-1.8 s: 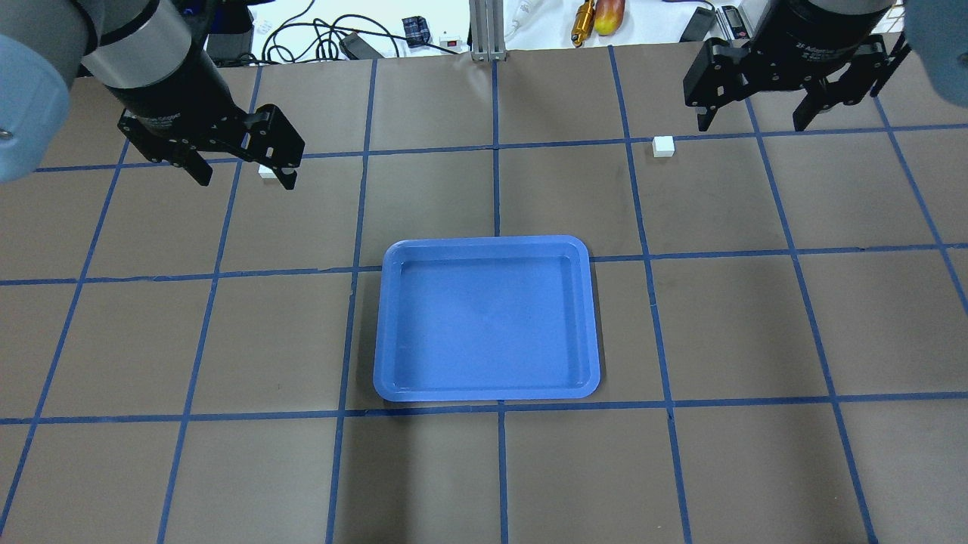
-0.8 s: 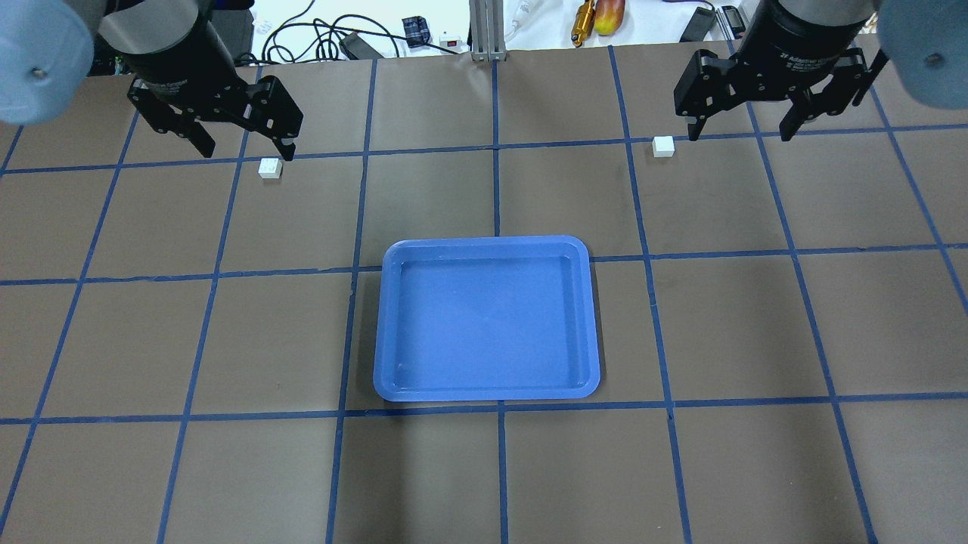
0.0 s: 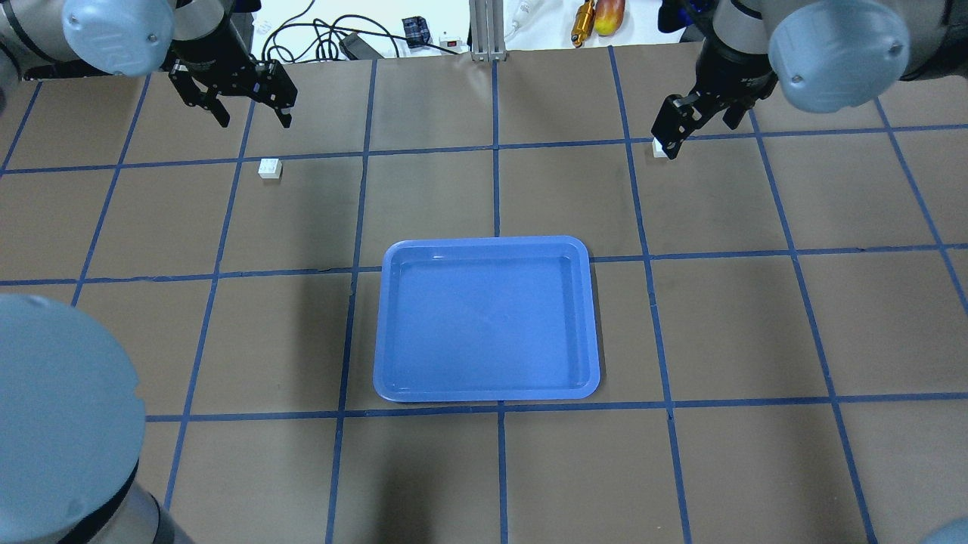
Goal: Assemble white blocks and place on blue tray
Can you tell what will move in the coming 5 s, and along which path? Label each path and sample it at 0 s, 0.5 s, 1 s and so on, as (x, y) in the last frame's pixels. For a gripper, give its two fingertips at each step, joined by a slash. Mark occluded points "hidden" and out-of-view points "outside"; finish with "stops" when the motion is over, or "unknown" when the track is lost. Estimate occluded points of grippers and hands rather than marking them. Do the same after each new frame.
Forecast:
small white block: (271, 169) (271, 169) (271, 169) (271, 169) (272, 168) (299, 176) (356, 201) (410, 231) (457, 272) (475, 298) (478, 308)
small white block: (662, 147) (662, 147) (662, 147) (662, 147) (662, 147) (662, 147) (662, 147) (662, 147) (662, 146) (651, 137) (616, 193)
robot's left gripper: (234, 129)/(288, 130) (236, 141)/(284, 146) (244, 154)/(289, 159) (254, 162)/(292, 165) (266, 164)/(282, 165) (286, 156)/(304, 157) (351, 184)/(371, 184) (401, 230)/(422, 229) (447, 270)/(468, 269) (466, 297)/(487, 296) (472, 307)/(493, 305)
robot's right gripper: (665, 157)/(714, 126) (656, 162)/(679, 123) (664, 151)/(669, 112) (673, 154)/(672, 114) (669, 158)/(666, 119) (661, 162)/(659, 123) (665, 167)/(662, 129) (667, 166)/(664, 135) (664, 155)/(663, 140) (652, 147)/(650, 131) (617, 193)/(613, 175)

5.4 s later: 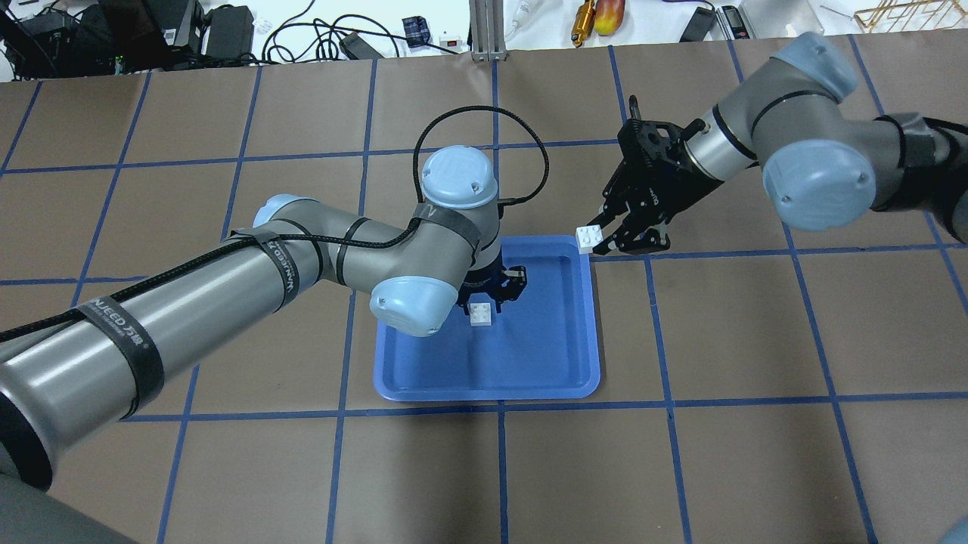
small white block: (588, 239) (575, 293) (559, 307) (534, 310) (511, 312) (505, 308) (503, 306) (502, 307) stops
robot's left gripper: (469, 310)/(498, 308) (462, 298)/(496, 296) (447, 288)/(460, 288) (452, 297)/(456, 297) (458, 298)/(462, 298) stops
robot's right gripper: (594, 255)/(588, 235) (581, 307)/(576, 286) (564, 320)/(561, 300) (531, 322)/(530, 302) (515, 324)/(514, 304) (508, 317)/(508, 298) (508, 318)/(508, 298) (505, 321)/(505, 301) (503, 321)/(503, 302) (502, 324)/(503, 302) (503, 330)/(509, 281)

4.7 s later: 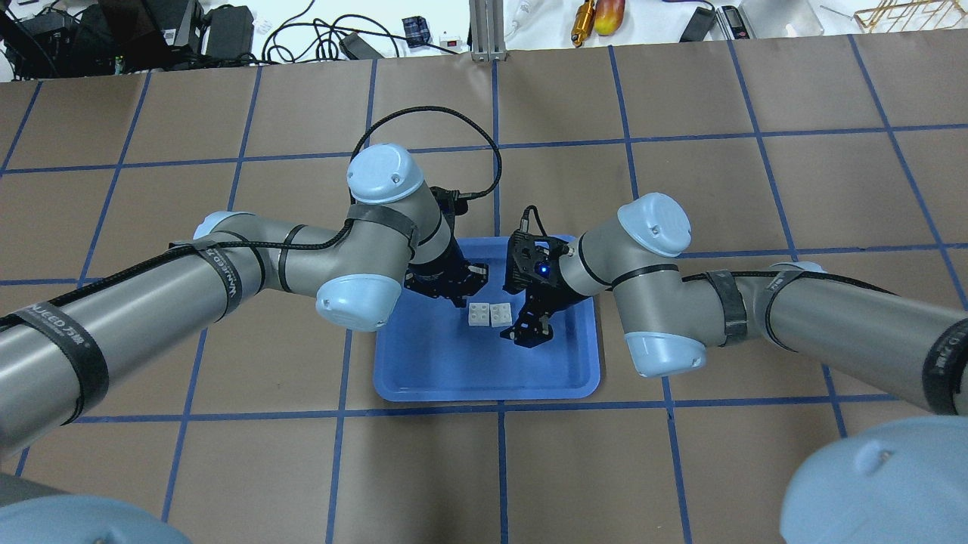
robot's left gripper: (461, 303)/(465, 303) (461, 302)/(465, 302) (460, 305)/(464, 305) (460, 312)/(464, 311) (464, 314)/(468, 313) (468, 316)/(472, 315) (464, 304)/(468, 304) (425, 264)/(437, 263) (315, 208)/(363, 208) (251, 166)/(323, 167) (215, 170)/(291, 168)
robot's right gripper: (503, 333)/(505, 293) (502, 317)/(510, 268) (514, 289)/(533, 243) (531, 263)/(569, 226) (560, 221)/(615, 197) (595, 186)/(665, 170) (603, 184)/(677, 167) (609, 161)/(685, 146) (667, 151)/(750, 142) (678, 141)/(763, 134) (678, 139)/(763, 132)

